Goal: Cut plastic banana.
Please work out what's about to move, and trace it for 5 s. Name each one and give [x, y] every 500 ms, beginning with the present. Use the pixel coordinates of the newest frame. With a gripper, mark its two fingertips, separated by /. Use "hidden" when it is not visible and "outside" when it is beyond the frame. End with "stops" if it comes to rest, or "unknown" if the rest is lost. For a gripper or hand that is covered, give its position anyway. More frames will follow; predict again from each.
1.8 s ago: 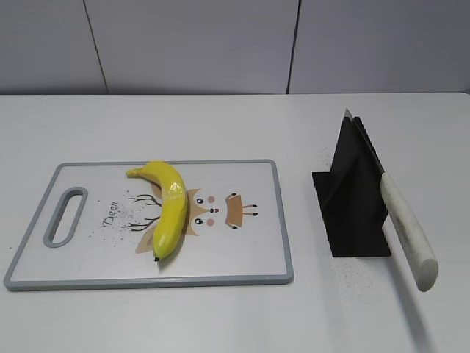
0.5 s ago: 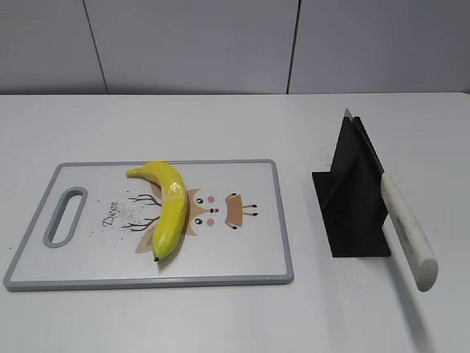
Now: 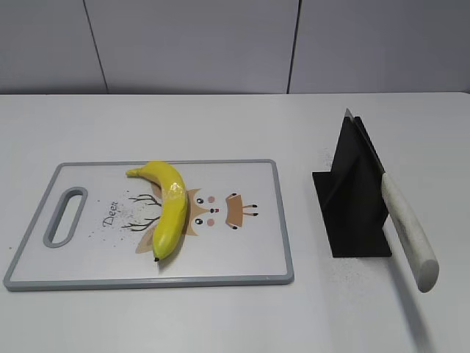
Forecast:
knife with white handle: [391, 194] [391, 194] [391, 194] [399, 183] [414, 151] [419, 84] [359, 41] [256, 69] [188, 116] [194, 130] [202, 171]
robot's left gripper: outside outside outside outside outside outside outside [2, 37]/[15, 66] [94, 93]/[87, 123] [104, 131]/[104, 132] [130, 191]/[130, 191]
robot's right gripper: outside [425, 183]/outside [375, 237]/[422, 235] [385, 239]/[399, 240] [415, 192]/[430, 193] [438, 109]/[453, 109] [375, 62]/[386, 58] [300, 87]/[304, 80] [260, 117]/[258, 110] [252, 125]/[251, 117] [258, 175]/[258, 168]

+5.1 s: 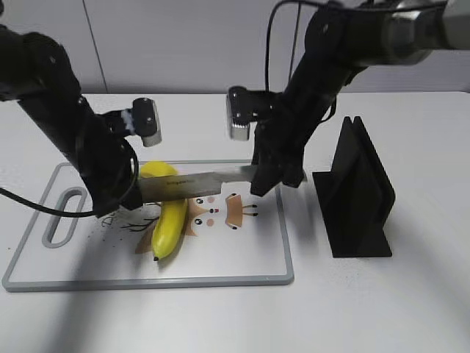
knife with white handle: [203, 184] [202, 169] [202, 150] [203, 130] [209, 131] [247, 75] [279, 71] [343, 93] [407, 115] [394, 141] [381, 166]
robot's left gripper: [132, 204]/[132, 204] [132, 207]/[132, 207] [114, 163]/[114, 163] [112, 147]/[110, 163] [107, 73]/[113, 109] outside outside outside outside stops
robot's right gripper: [261, 190]/[260, 183] [262, 189]/[261, 182] [265, 133]/[264, 124] [267, 122]/[266, 114] [276, 125]/[274, 117] [287, 89]/[294, 84] [303, 95]/[314, 94] [394, 132]/[409, 134] [405, 142]/[420, 144] [387, 172]/[401, 174] [380, 189]/[394, 191]

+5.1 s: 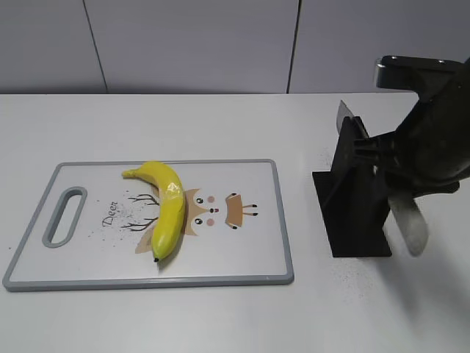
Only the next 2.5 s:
robot's right gripper: [377, 190]/[398, 192] [382, 195]/[436, 185] outside outside outside outside

